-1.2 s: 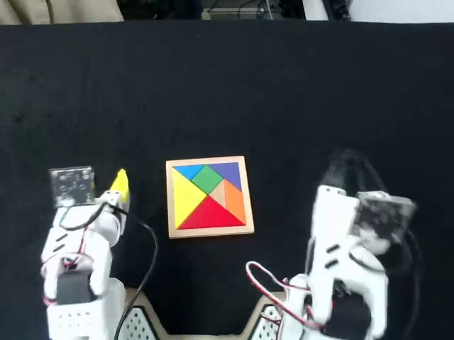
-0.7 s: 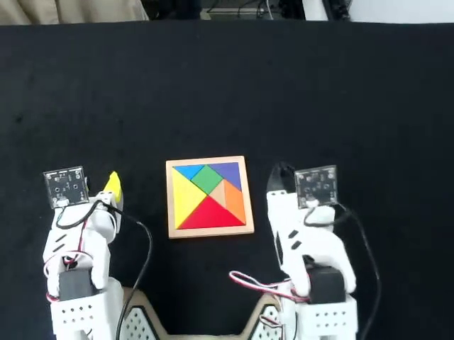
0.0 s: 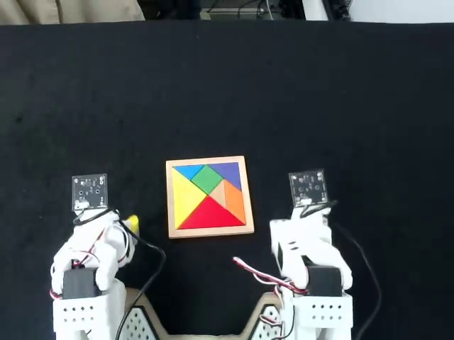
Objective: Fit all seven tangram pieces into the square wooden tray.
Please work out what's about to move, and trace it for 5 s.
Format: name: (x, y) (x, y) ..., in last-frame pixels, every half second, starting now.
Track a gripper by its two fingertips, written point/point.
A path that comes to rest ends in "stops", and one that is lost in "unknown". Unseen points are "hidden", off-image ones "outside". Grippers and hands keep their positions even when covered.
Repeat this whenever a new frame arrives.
right gripper: (283, 224)/(289, 223) (283, 228)/(290, 227) (284, 232)/(290, 231) stops

